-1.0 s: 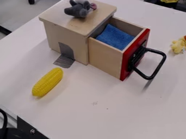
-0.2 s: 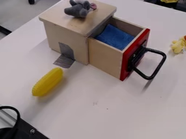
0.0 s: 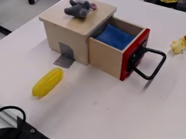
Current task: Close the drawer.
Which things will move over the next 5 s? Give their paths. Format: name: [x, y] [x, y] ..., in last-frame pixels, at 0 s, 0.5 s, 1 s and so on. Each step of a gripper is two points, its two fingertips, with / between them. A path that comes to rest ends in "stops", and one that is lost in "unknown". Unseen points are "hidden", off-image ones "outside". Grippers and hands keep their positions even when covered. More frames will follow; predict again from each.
wooden drawer with red front: [117, 46] [117, 46] [117, 46] [117, 46] [112, 44] [103, 38] [98, 35] [87, 31] [83, 30] stops
black robot gripper: outside [159, 36]/[183, 50] [150, 63]/[169, 77] [145, 78]/[155, 87] [140, 75]/[146, 80] [133, 63]/[138, 67] [127, 59]/[133, 62] [115, 55]/[120, 57] [108, 49]/[116, 53] [104, 44]/[115, 50] [109, 45]/[123, 54]

